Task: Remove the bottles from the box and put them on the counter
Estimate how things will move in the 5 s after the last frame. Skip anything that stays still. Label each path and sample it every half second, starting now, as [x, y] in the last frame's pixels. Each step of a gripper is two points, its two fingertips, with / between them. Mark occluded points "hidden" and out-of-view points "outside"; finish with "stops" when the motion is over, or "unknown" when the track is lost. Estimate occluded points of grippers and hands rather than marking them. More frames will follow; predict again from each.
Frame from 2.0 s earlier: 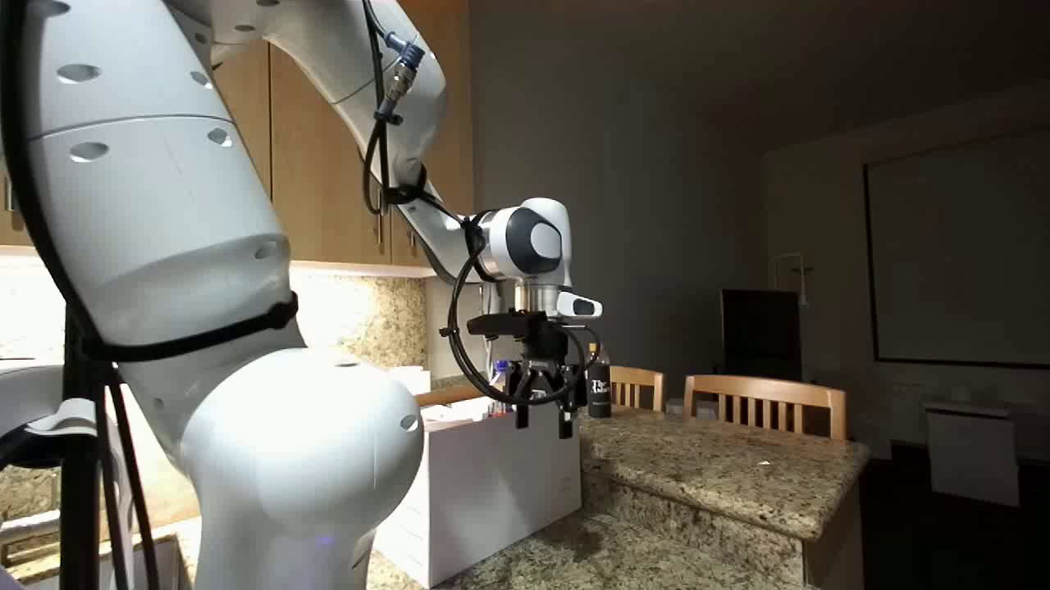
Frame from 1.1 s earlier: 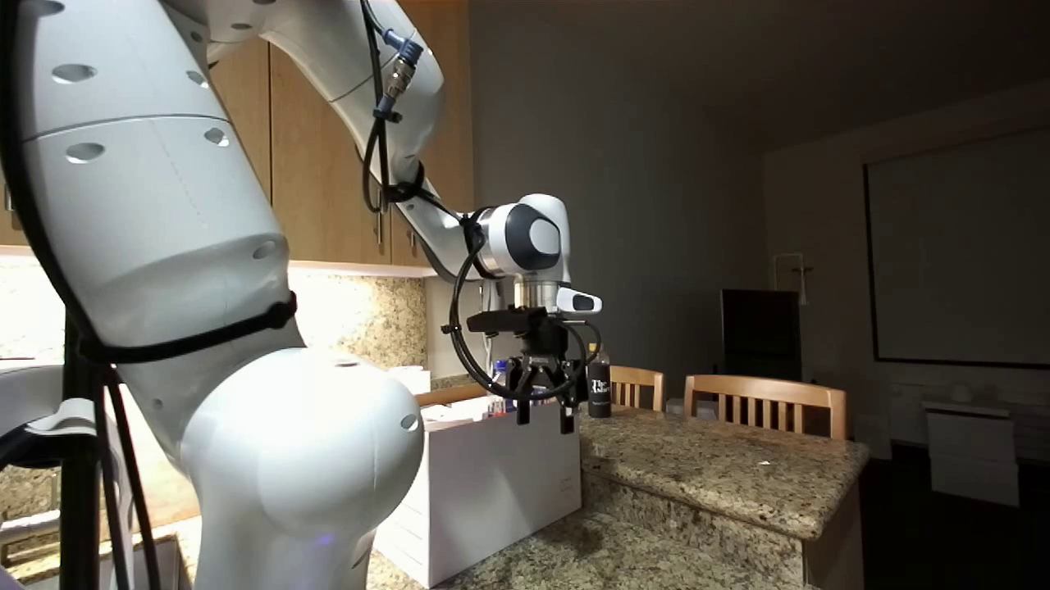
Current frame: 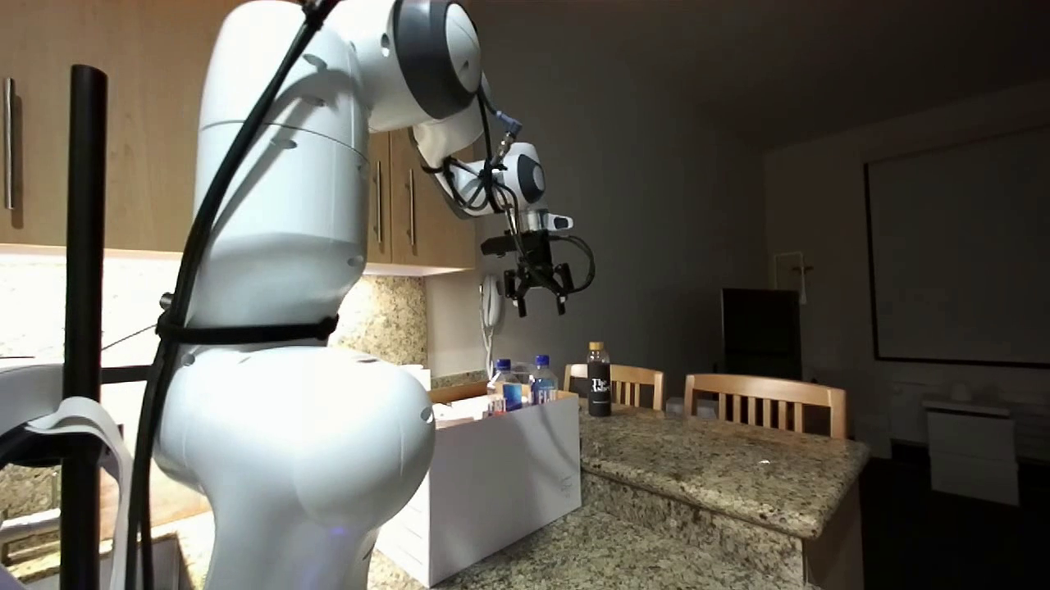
small Fiji water bottle: [543, 395] [543, 395] [543, 395] [543, 395] [545, 393] [547, 380] [561, 356] [590, 338] [615, 329] [622, 351] [616, 383]
gripper: [561, 315]/[526, 318] [545, 340]/[511, 341] [557, 360]/[525, 362] [558, 364]/[537, 366] [553, 362]/[541, 363] [554, 353]/[542, 355] [565, 308]/[553, 310] [595, 279]/[584, 282] [620, 293]/[608, 296] [628, 312]/[617, 314] [623, 340]/[611, 341]

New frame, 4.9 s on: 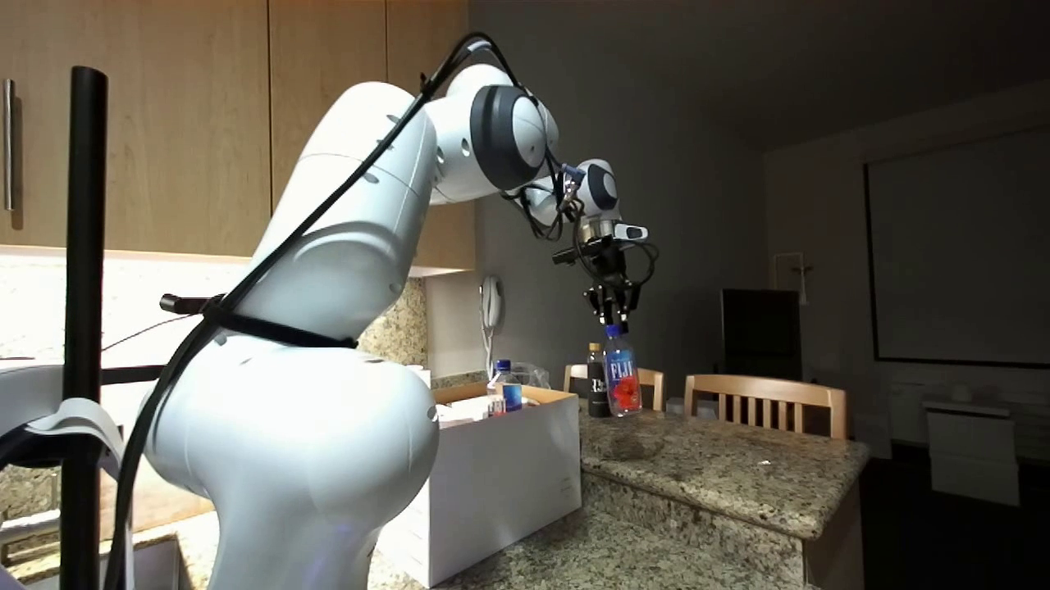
small Fiji water bottle: [620, 372] [605, 412] [589, 452] [558, 528] [541, 557] [540, 547] [538, 547] [538, 558] stops
gripper: [625, 332]/[613, 334] [618, 362]/[605, 363] [597, 409]/[585, 407] [568, 480]/[558, 475] [554, 505]/[544, 498] [551, 494]/[541, 487] [548, 492]/[537, 485] [552, 492]/[529, 476] [551, 487]/[523, 470] [567, 405]/[536, 400] [559, 332]/[527, 336]

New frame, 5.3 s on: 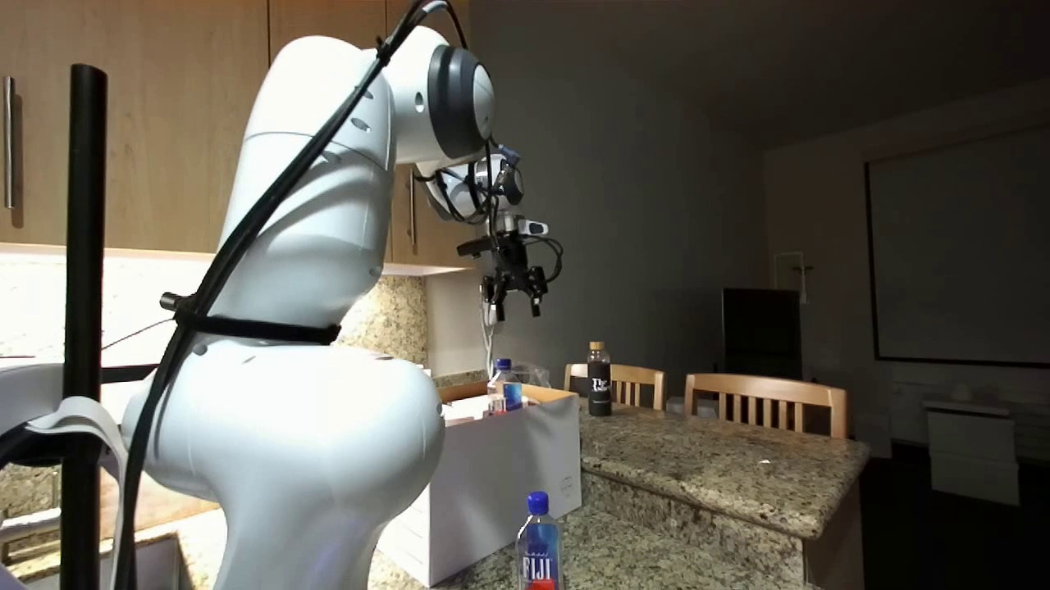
larger Fiji water bottle: [505, 403] [505, 403] [505, 403] [505, 403] [505, 403] [505, 403] [506, 403] [510, 397] [527, 370] [554, 329] [563, 345]
gripper: [536, 318]/[504, 322] [526, 332]/[493, 336] [525, 336]/[492, 339] [515, 345]/[481, 345] [519, 357]/[484, 357] [520, 369]/[489, 367] [514, 370]/[500, 369] [514, 369]/[502, 369] [529, 328]/[517, 329] [556, 288]/[545, 291] [581, 289]/[570, 293]

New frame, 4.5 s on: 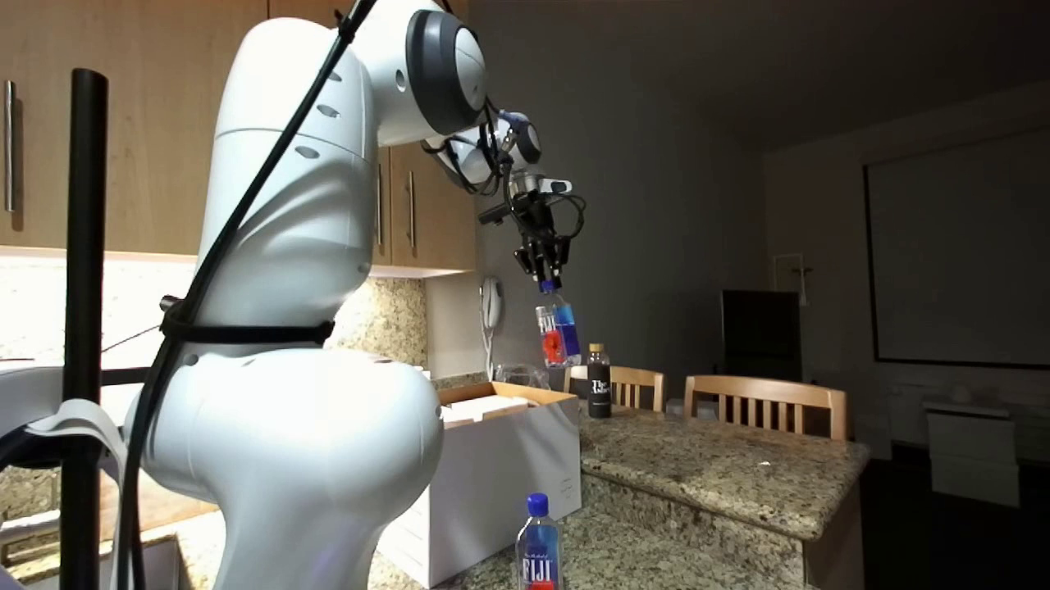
larger Fiji water bottle: [556, 326] [564, 346] [572, 366] [577, 421] [566, 451] [552, 466] [566, 489] [581, 515] [591, 559] [593, 576] [584, 580]
gripper: [558, 287]/[547, 290] [581, 290]/[570, 294] [574, 309]/[564, 314] [576, 358]/[566, 361] [564, 397]/[556, 399] [552, 400]/[544, 401] [557, 404]/[548, 404] [585, 451]/[576, 447] [599, 493]/[592, 483] [605, 510]/[598, 498] [595, 536]/[587, 524]

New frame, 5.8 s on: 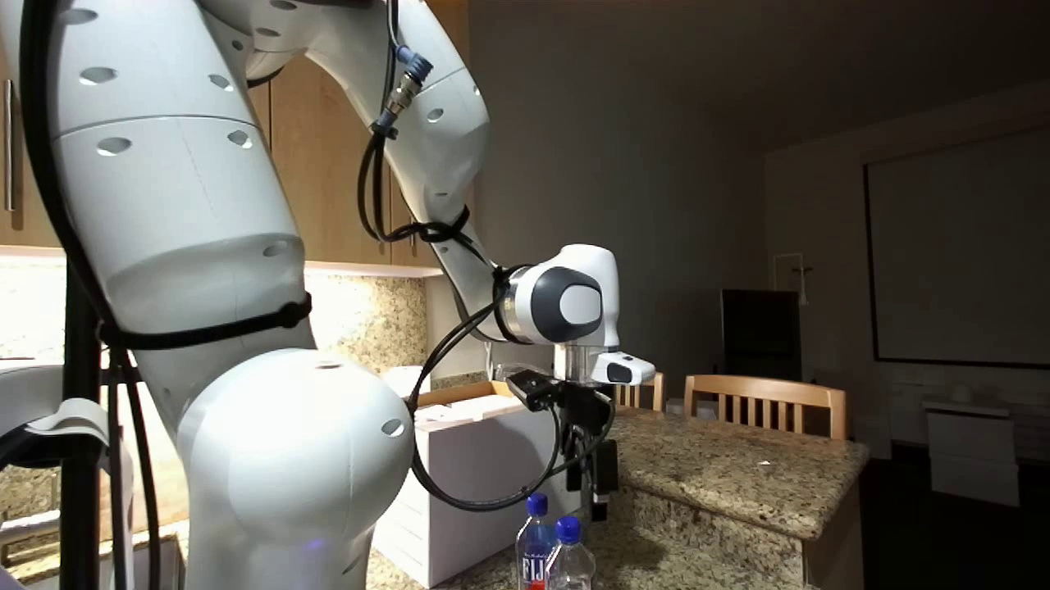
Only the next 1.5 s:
gripper: [598, 520]/[576, 493] [578, 463]/[558, 447] [553, 398]/[531, 396] [569, 379]/[527, 386]

